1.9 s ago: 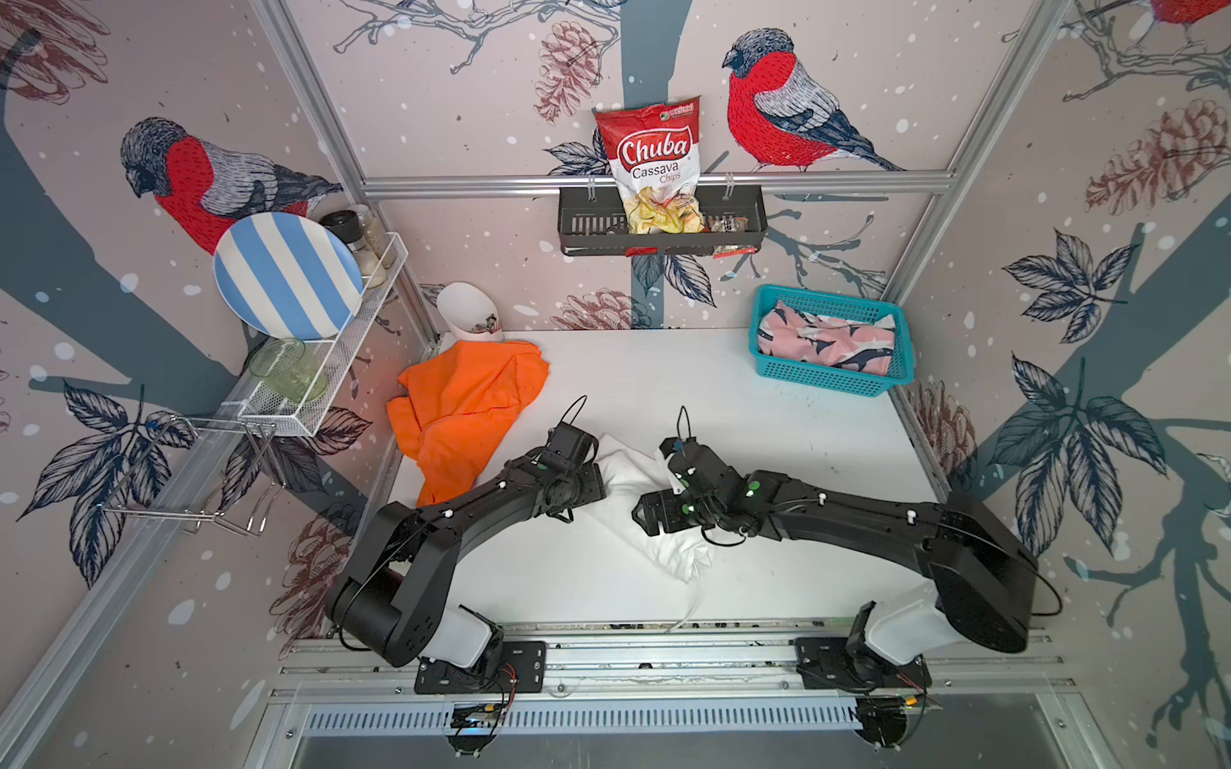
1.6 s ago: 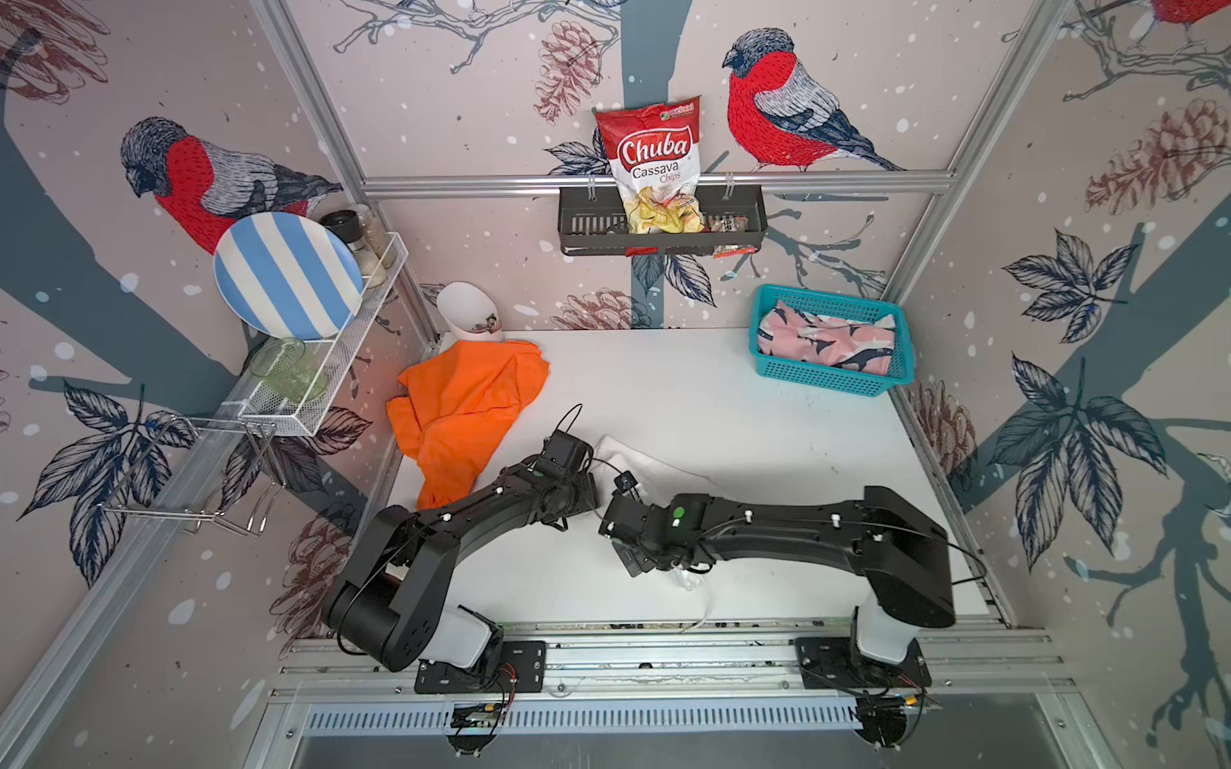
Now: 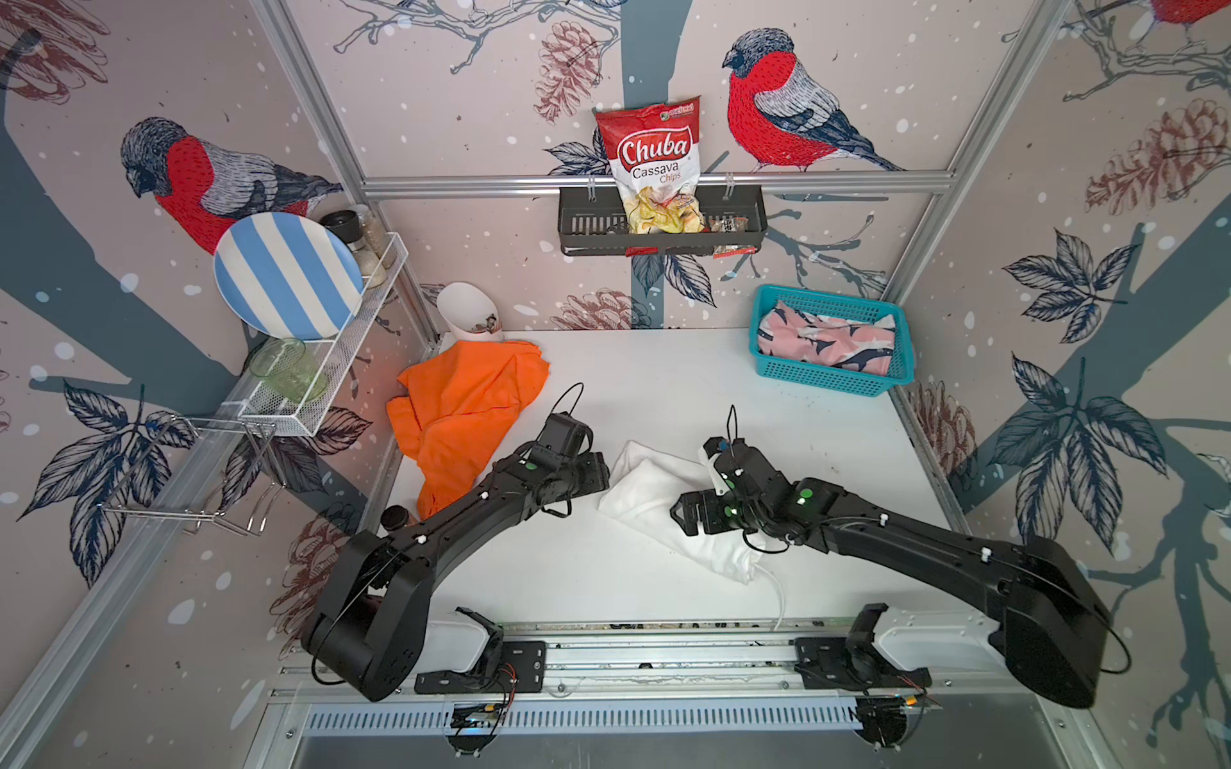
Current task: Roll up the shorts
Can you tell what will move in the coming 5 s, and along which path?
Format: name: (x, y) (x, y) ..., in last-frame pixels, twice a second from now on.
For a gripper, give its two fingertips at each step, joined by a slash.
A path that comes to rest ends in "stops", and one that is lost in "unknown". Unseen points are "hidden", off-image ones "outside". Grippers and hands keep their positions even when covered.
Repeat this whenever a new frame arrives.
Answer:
white shorts: (679, 509) (675, 511) (681, 508) (673, 497) (644, 506) (630, 502) (638, 484) (646, 477) (646, 477) (643, 474) (639, 464)
robot's left gripper: (580, 480)/(608, 472) (620, 482)/(630, 480) (618, 497)/(618, 497) (605, 487)/(605, 487) (578, 472)/(604, 468) (559, 463)/(590, 457) (571, 473)/(601, 467) (586, 462)/(612, 457) (547, 442)/(576, 433) (529, 453)/(560, 444) (528, 458)/(559, 451)
robot's right gripper: (672, 513)/(713, 506) (666, 513)/(705, 508) (699, 485)/(744, 478) (676, 567)/(707, 525) (685, 540)/(687, 539) (646, 542)/(647, 541) (659, 520)/(668, 524) (656, 489)/(695, 480) (622, 474)/(665, 453) (611, 485)/(649, 463) (627, 463)/(639, 459)

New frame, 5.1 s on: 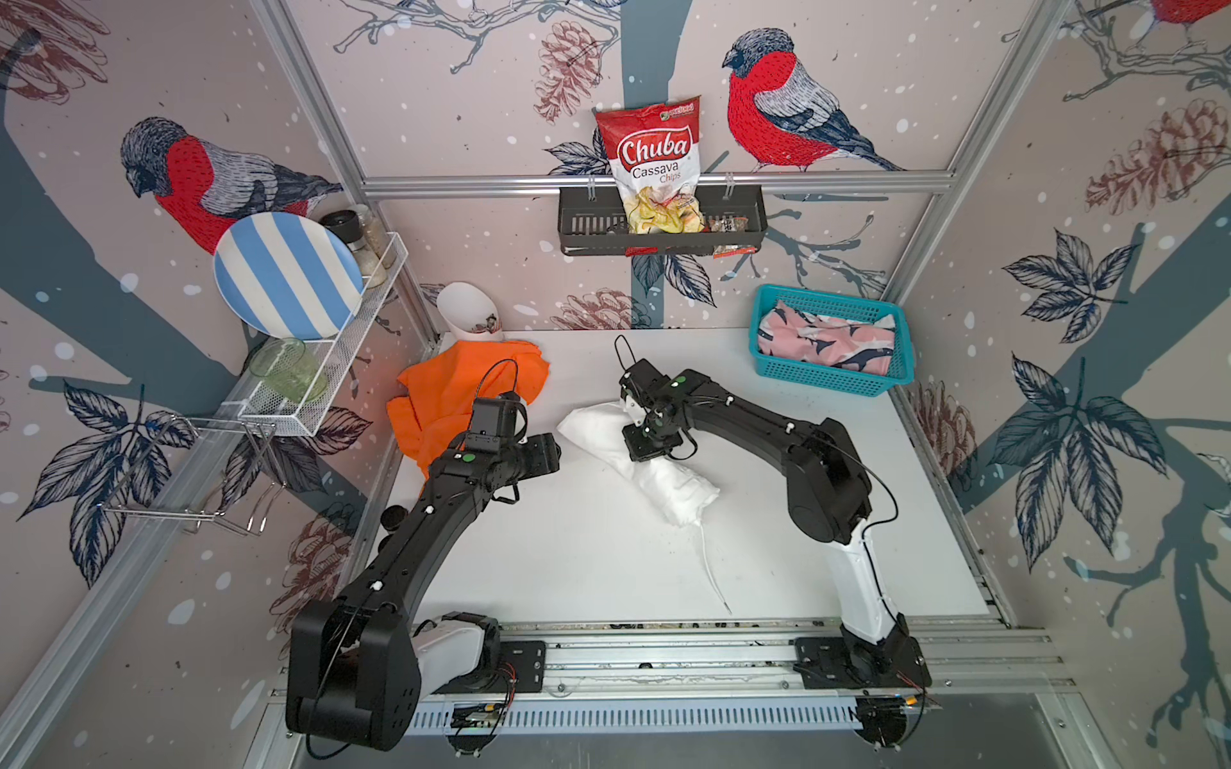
white shorts: (639, 461) (714, 375) (833, 313) (840, 313) (833, 321) (830, 336) stops
robot's left gripper: (528, 458)/(559, 451) (527, 458)/(557, 451) (529, 461)/(559, 453) (529, 463)/(559, 455) (530, 465)/(560, 457) (533, 467)/(562, 459) (532, 467)/(562, 459) (532, 466)/(562, 458) (532, 466)/(562, 458) (532, 467)/(561, 459) (485, 427)/(520, 415)
robot's right gripper: (632, 458)/(641, 455) (716, 363)/(721, 369) (841, 303)/(838, 312) (891, 261)/(886, 270) (840, 312)/(837, 320) (844, 334)/(836, 350) (859, 303)/(842, 343) (882, 310)/(868, 352) (862, 322)/(858, 362) (801, 292)/(804, 333) (790, 305)/(790, 343)

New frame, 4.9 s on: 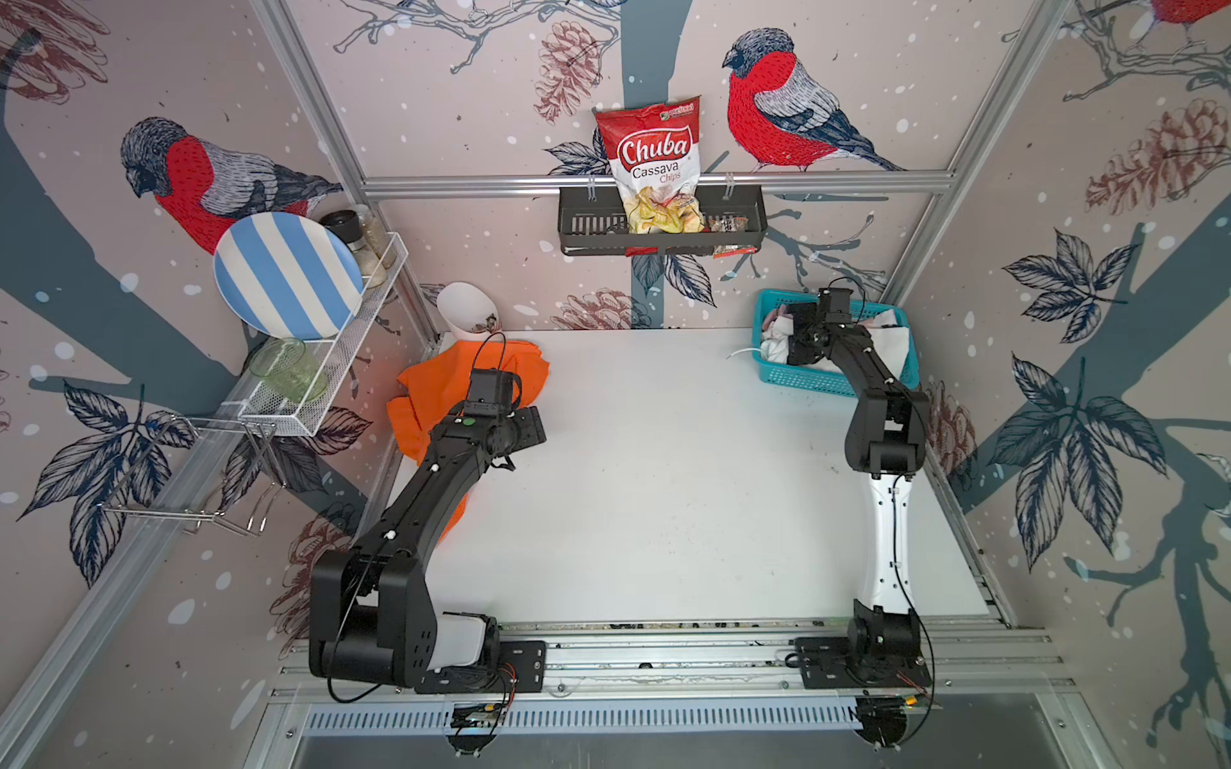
orange shorts: (462, 409) (462, 409) (484, 411) (615, 462) (654, 476) (650, 476) (648, 468) (625, 433) (602, 398) (612, 415) (612, 434)
robot's left gripper: (502, 437)/(536, 425) (458, 427)/(492, 415) (512, 427)/(512, 427) (644, 461)/(658, 462) (579, 481)/(610, 476) (574, 430)/(603, 423) (553, 466)/(580, 458) (562, 475)/(562, 474) (552, 299)/(553, 299) (652, 402)/(652, 402) (567, 465)/(568, 465)
robot's right gripper: (786, 312)/(786, 350) (781, 294)/(786, 335) (746, 394)/(767, 421) (757, 400)/(780, 421) (722, 427)/(759, 436) (722, 421)/(759, 430) (711, 396)/(747, 400) (698, 402)/(700, 401) (735, 291)/(736, 291) (792, 351)/(793, 351) (693, 424)/(716, 424)

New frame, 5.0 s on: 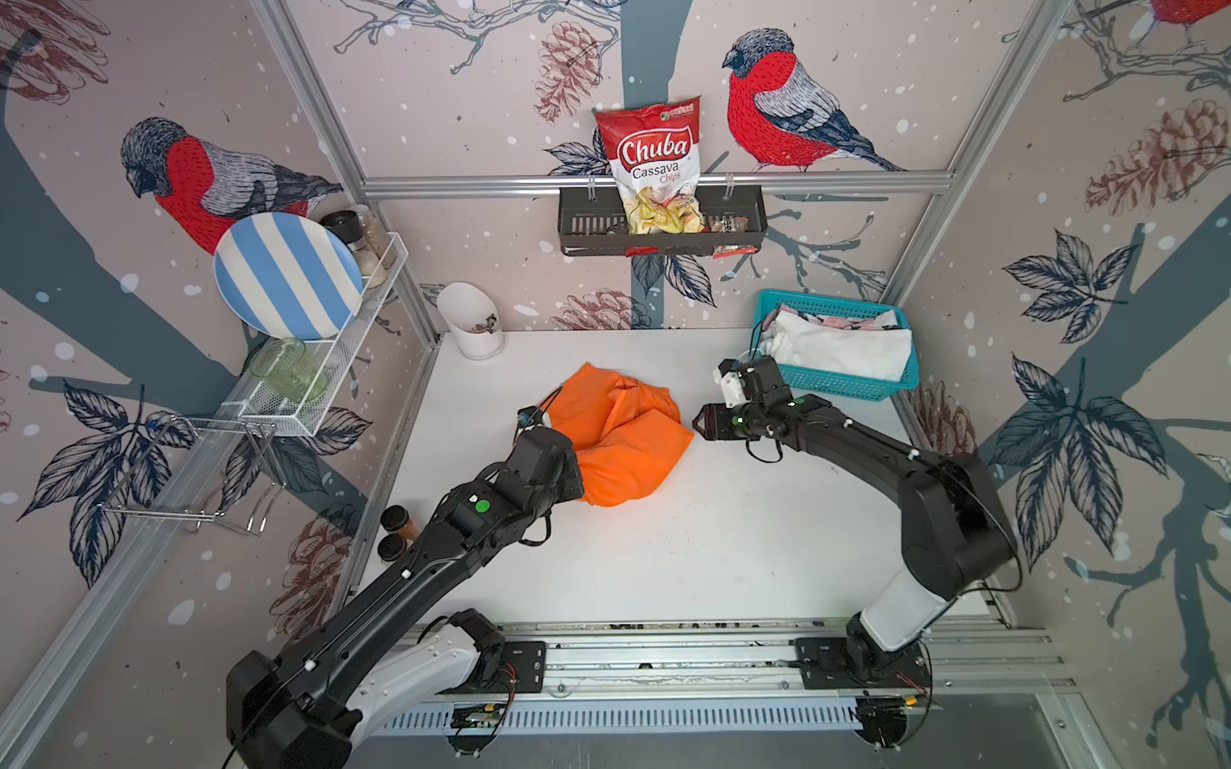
orange shorts: (612, 434) (604, 436) (681, 368) (663, 410) (623, 470) (612, 475) (630, 475) (644, 471) (648, 456) (669, 458) (665, 459)
robot's left gripper: (567, 465)/(568, 465) (555, 479)/(556, 478) (524, 361)/(524, 361) (493, 292)/(494, 291) (516, 369)/(519, 368) (522, 388)/(546, 378) (576, 505)/(600, 499) (598, 504)/(607, 503) (589, 437)/(604, 435) (613, 477)/(639, 483) (624, 490)/(633, 494)
robot's right gripper: (693, 424)/(716, 424) (672, 427)/(679, 429) (772, 285)/(773, 285) (780, 230)/(782, 230) (709, 284)/(745, 289) (721, 454)/(754, 458) (729, 482)/(730, 482) (776, 473)/(778, 474) (756, 494)/(758, 495) (791, 482)/(792, 483) (794, 484)/(795, 485)

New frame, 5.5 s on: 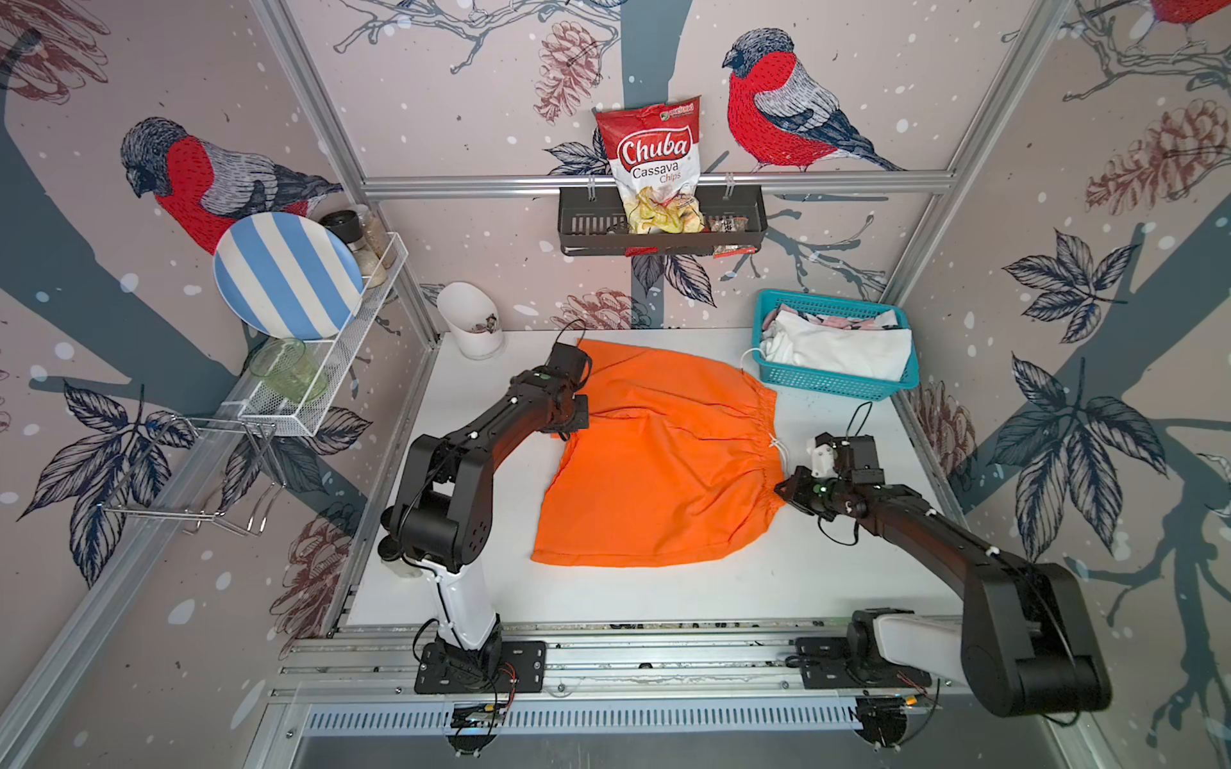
orange shorts: (662, 459) (651, 454) (652, 452) (654, 452) (645, 441) (632, 464) (631, 465) (615, 472) (622, 435) (660, 419) (660, 419)
robot's left gripper: (566, 422)/(572, 421) (541, 455)/(572, 445) (515, 566)/(537, 538) (538, 552)/(539, 550) (486, 451)/(486, 451) (481, 496)/(481, 496) (479, 498)/(479, 498) (437, 470)/(437, 470) (506, 358)/(506, 358) (588, 313)/(591, 312) (570, 335)/(596, 327)
robot's right gripper: (776, 489)/(778, 490) (765, 487)/(768, 488) (770, 485)/(772, 486) (771, 491)/(773, 492) (750, 500)/(753, 501) (718, 564)/(752, 568) (714, 567)/(728, 568) (688, 579)/(690, 579) (735, 468)/(736, 469) (778, 455)/(780, 456) (758, 420)/(780, 430)

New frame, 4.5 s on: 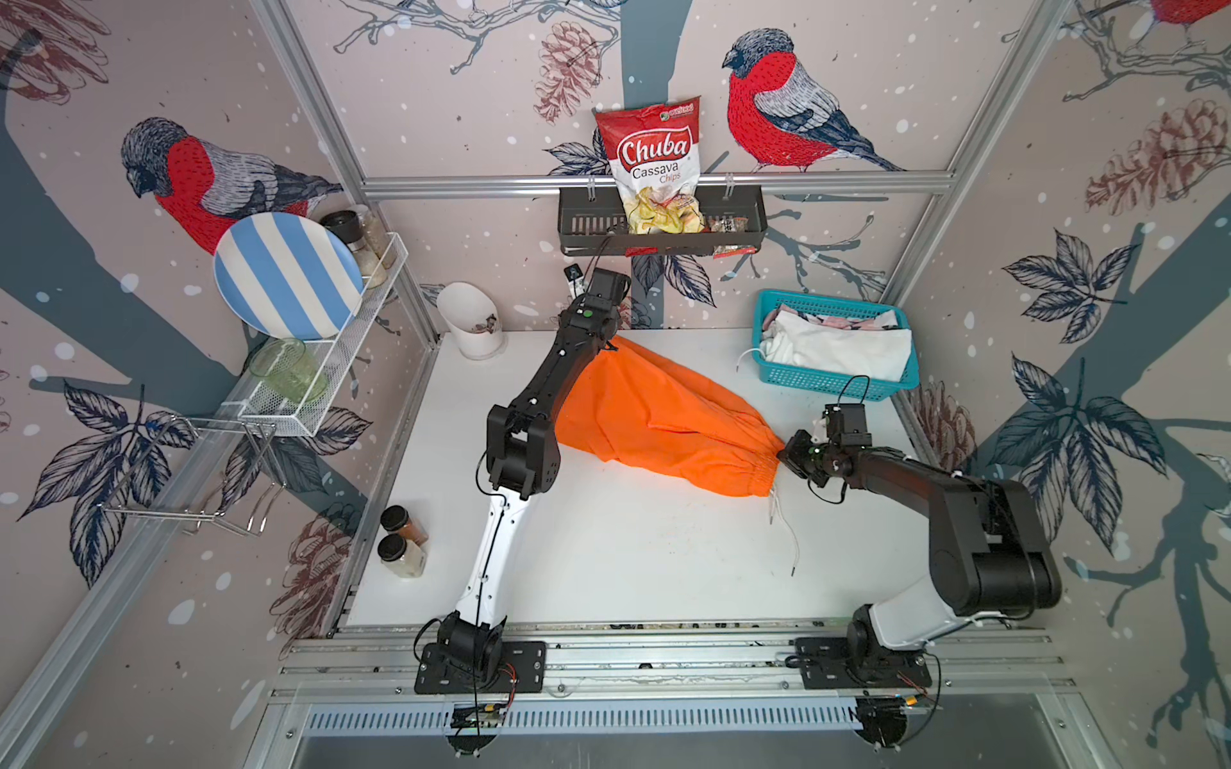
orange shorts: (660, 419) (660, 419) (660, 419) (633, 442) (629, 465) (626, 478) (664, 451) (696, 448) stops
robot's left gripper: (588, 313)/(591, 312) (570, 335)/(596, 327) (596, 427)/(616, 422) (598, 493)/(617, 489) (626, 505)/(651, 501) (562, 485)/(587, 477) (568, 486)/(589, 480) (604, 504)/(627, 502) (630, 521)/(647, 521) (637, 524)/(637, 524) (639, 466)/(639, 466)
robot's right gripper: (778, 455)/(780, 456) (758, 420)/(780, 430) (729, 458)/(748, 464) (709, 429)/(726, 433) (669, 380)/(684, 382) (645, 493)/(661, 493) (710, 429)/(724, 435) (740, 443)/(760, 447) (772, 497)/(796, 507) (770, 511)/(787, 522) (763, 465)/(765, 465)

